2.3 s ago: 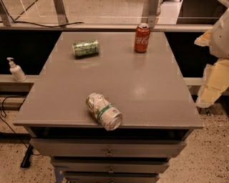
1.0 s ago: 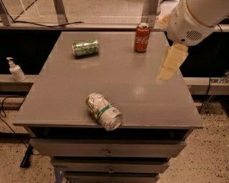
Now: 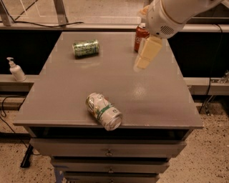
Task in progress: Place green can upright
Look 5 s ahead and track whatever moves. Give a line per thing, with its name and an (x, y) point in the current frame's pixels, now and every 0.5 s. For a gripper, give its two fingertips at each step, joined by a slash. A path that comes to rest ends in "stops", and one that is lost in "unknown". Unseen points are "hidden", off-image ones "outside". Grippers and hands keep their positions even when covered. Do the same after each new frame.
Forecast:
green can: (86, 48) (86, 48) (86, 48) (86, 48) (86, 48) (86, 48) (86, 48) (86, 48) (87, 47) (90, 44) (92, 42)
robot gripper: (137, 70)/(138, 14) (123, 57)/(130, 8) (104, 46)/(111, 6) (90, 50)/(96, 10) (86, 53)/(90, 17) (86, 57)/(89, 23) (85, 57)/(87, 30) (84, 56)/(84, 38) (84, 54)/(84, 39) (85, 51)/(87, 36) (86, 47)/(89, 33)

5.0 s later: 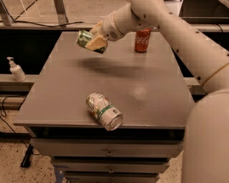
green can: (92, 42) (100, 40) (110, 36) (111, 40) (122, 41) (134, 41) (145, 44) (153, 49) (159, 54) (163, 57) (166, 60)
robot gripper: (86, 47)/(89, 33) (94, 45)/(98, 32) (103, 39)/(109, 27) (105, 43)/(111, 31) (116, 44)/(122, 33) (128, 44)/(134, 33) (139, 46)/(146, 35) (148, 51)/(155, 42) (154, 55)/(161, 47) (158, 58)/(165, 51) (161, 61)/(169, 55)

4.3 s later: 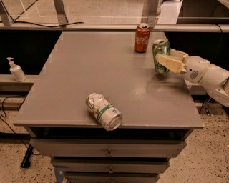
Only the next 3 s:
green can: (161, 56) (165, 59) (168, 61) (171, 63) stops
robot gripper: (157, 57)/(164, 50) (160, 60)/(168, 53) (163, 63)/(172, 57) (165, 66)/(175, 58) (164, 72)/(177, 56) (168, 74)/(186, 50) (174, 67)/(198, 33)

